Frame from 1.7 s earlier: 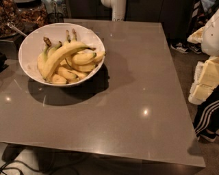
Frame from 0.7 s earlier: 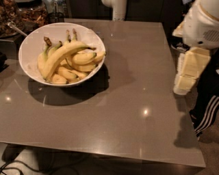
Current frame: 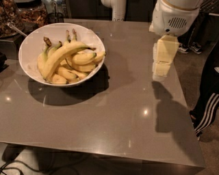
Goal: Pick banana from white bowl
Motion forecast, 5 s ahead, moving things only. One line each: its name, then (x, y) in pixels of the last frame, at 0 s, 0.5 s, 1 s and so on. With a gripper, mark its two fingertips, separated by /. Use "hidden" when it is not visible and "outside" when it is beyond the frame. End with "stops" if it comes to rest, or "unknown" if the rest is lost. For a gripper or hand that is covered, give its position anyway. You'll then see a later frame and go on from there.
robot gripper: (158, 79)/(151, 30) (151, 75)/(144, 25) (138, 71)/(129, 22) (127, 68)/(116, 20) (124, 65)/(113, 18) (115, 62)/(102, 18) (105, 58)/(90, 18) (103, 58)/(87, 18) (99, 57)/(82, 18) (92, 59)/(73, 24) (85, 62)/(64, 30)

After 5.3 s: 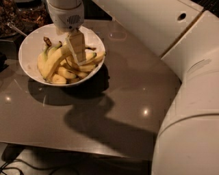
long yellow banana: (64, 55) (64, 55) (64, 55) (64, 55) (64, 55) (64, 55) (67, 57) (68, 53) (69, 49) (68, 48) (68, 52)
robot gripper: (82, 64)/(60, 34) (78, 63)/(56, 36) (75, 60)/(56, 38) (76, 62)/(59, 42) (78, 64)/(62, 46) (78, 64)/(64, 47) (78, 62)/(67, 48) (78, 57)/(68, 44) (77, 53)/(69, 40) (77, 52)/(68, 38) (78, 57)/(69, 42)

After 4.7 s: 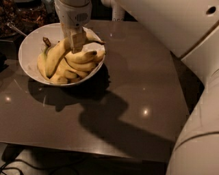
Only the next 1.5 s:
long yellow banana: (68, 48) (68, 54) (66, 62) (65, 68)
robot gripper: (77, 52)/(68, 38) (78, 59)/(69, 44) (77, 67)/(68, 51) (75, 72)/(67, 56)

